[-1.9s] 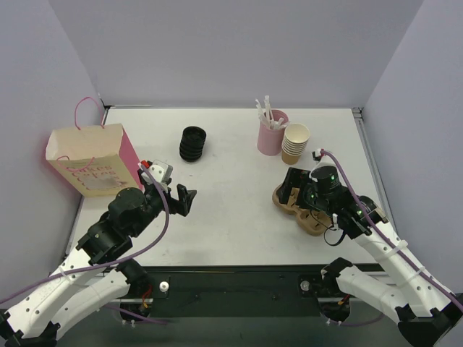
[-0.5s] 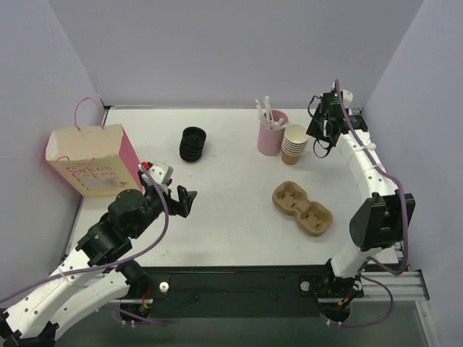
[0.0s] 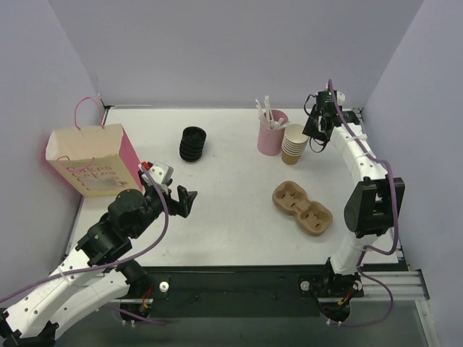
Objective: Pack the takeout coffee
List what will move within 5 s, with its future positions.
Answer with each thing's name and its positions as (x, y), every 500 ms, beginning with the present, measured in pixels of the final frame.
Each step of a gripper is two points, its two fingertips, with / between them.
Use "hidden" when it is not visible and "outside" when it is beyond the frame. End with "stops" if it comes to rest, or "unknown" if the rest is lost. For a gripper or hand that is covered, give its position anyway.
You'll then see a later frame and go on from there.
brown paper cup: (295, 138) (295, 137) (296, 137) (297, 136) (300, 132) (306, 122) (294, 124) (249, 163) (218, 194) (221, 197) (221, 197)
robot's left gripper: (173, 179)/(196, 191) (173, 180)/(196, 191) (173, 180)/(197, 191) (174, 180)/(197, 191) (174, 180)/(197, 191) (174, 180)/(198, 191) (167, 178)/(191, 186) (154, 175)/(180, 181) (154, 176)/(180, 181) (156, 176)/(181, 182) (171, 153)/(196, 160)
robot's right gripper: (308, 134)/(316, 137) (308, 135)/(314, 137) (308, 134)/(313, 136) (309, 133)/(312, 134) (313, 131)/(315, 132) (320, 121)/(323, 123) (324, 116)/(326, 118) (252, 163)/(255, 164) (229, 187)/(232, 187) (229, 191)/(236, 191) (235, 200)/(243, 198)

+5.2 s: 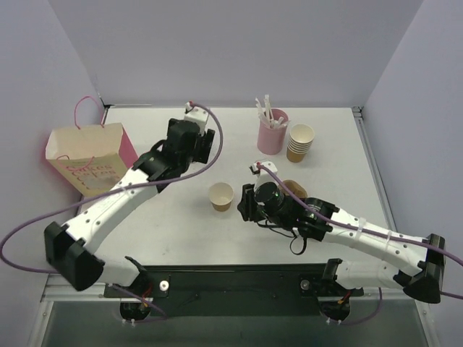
robot's left gripper: (182, 141)/(204, 147) (203, 132)/(216, 139) (201, 134)/(211, 140) (200, 138)/(207, 142) (202, 137)/(206, 140) (203, 139)/(204, 140) (203, 138)/(204, 139) (219, 128)/(221, 128) (226, 154)/(227, 153) (223, 156)/(223, 156) (221, 165)/(220, 165)
robot's right gripper: (239, 207)/(247, 204) (250, 211)/(258, 208) (253, 209)/(261, 206) (253, 209)/(261, 206) (253, 208)/(261, 206) (255, 207)/(263, 204) (255, 207)/(263, 204) (252, 194)/(259, 192) (238, 191)/(246, 185) (241, 183)/(251, 176) (236, 185)/(248, 173)

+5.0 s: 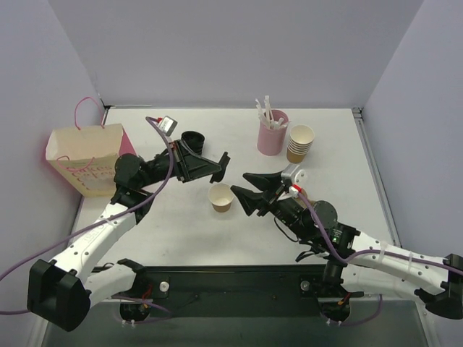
black plastic lid: (220, 167) (225, 171) (224, 171) (228, 170) (237, 169) (226, 188) (220, 193) (222, 193) stops
robot's left gripper: (221, 166)/(221, 166) (223, 172)/(222, 173) (223, 174)/(222, 176) (225, 171)/(221, 179) (176, 161)/(192, 161) (147, 184)/(170, 185) (140, 186)/(164, 187) stops
robot's right gripper: (232, 185)/(244, 173) (228, 181)/(236, 175) (220, 183)/(228, 175) (222, 183)/(224, 181) (234, 175)/(237, 173) (219, 191)/(221, 189) (214, 196)/(216, 194) (215, 198)/(217, 196) stops

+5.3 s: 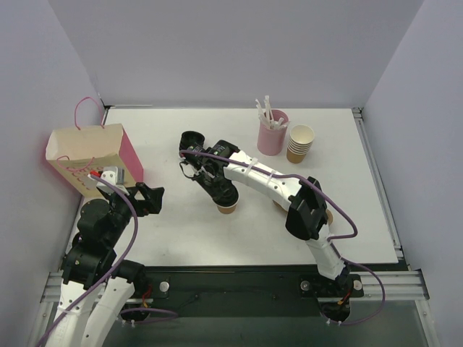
robot's left gripper: (138, 187)/(162, 187) (138, 187)/(162, 187) (138, 187)/(162, 187) (138, 187)/(162, 187) (138, 187)/(162, 187) (138, 187)/(162, 188) (138, 187)/(162, 188) (137, 187)/(162, 188) (161, 192)/(180, 192) (185, 200)/(201, 198) (200, 199)/(214, 197)
robot's right gripper: (218, 199)/(220, 197) (220, 201)/(222, 199) (221, 201)/(223, 199) (221, 202)/(223, 200) (220, 203)/(223, 200) (221, 202)/(225, 198) (219, 201)/(223, 198) (215, 204)/(224, 195) (229, 191)/(245, 184) (226, 193)/(241, 186) (226, 198)/(238, 192)

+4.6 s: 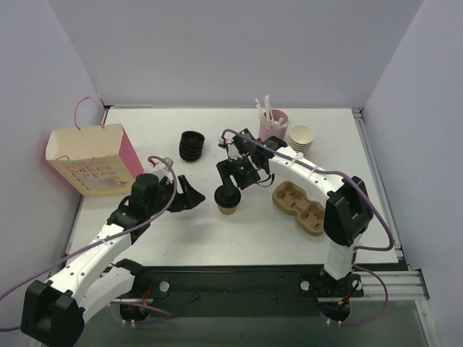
robot's left gripper: (189, 199)/(204, 197) (202, 198)/(215, 197) (202, 198)/(216, 197) (201, 192)/(214, 191) (201, 190)/(214, 189) (202, 190)/(214, 188) (198, 183)/(213, 182) (204, 191)/(218, 191) (207, 191)/(220, 191) stops
robot's right gripper: (227, 195)/(241, 188) (225, 197)/(237, 192) (225, 196)/(237, 192) (225, 196)/(236, 192) (225, 196)/(235, 192) (225, 194)/(235, 192) (224, 194)/(235, 192) (225, 192)/(239, 191) (234, 189)/(244, 189) (236, 189)/(243, 189) (239, 188)/(247, 188)

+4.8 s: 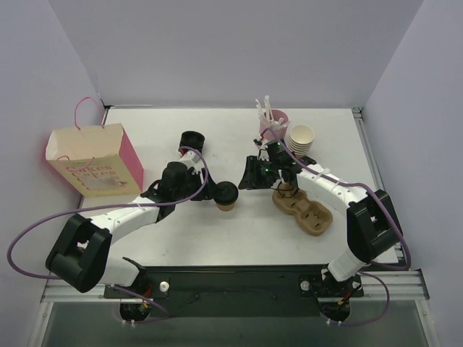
brown paper cup: (226, 197) (225, 197) (225, 197) (224, 196) (223, 196) (223, 196) (223, 196) (223, 196) (225, 195) (249, 181) (263, 173)
black plastic lid: (226, 193) (225, 193) (225, 193) (224, 192) (223, 192) (223, 192) (223, 192) (223, 192) (225, 190) (249, 176) (264, 168)
robot's left gripper: (208, 190)/(220, 190) (210, 190)/(222, 190) (211, 189)/(222, 189) (214, 188)/(224, 188) (212, 176)/(226, 176) (170, 160)/(190, 156) (148, 187)/(172, 185) (147, 186)/(171, 185) stops
robot's right gripper: (239, 188)/(247, 188) (239, 188)/(246, 189) (236, 193)/(242, 194) (235, 195)/(240, 195) (239, 189)/(246, 189) (221, 187)/(230, 183) (210, 192)/(219, 187) (213, 194)/(216, 192) (216, 193)/(219, 191) (251, 169)/(253, 168) (255, 168)/(257, 167)

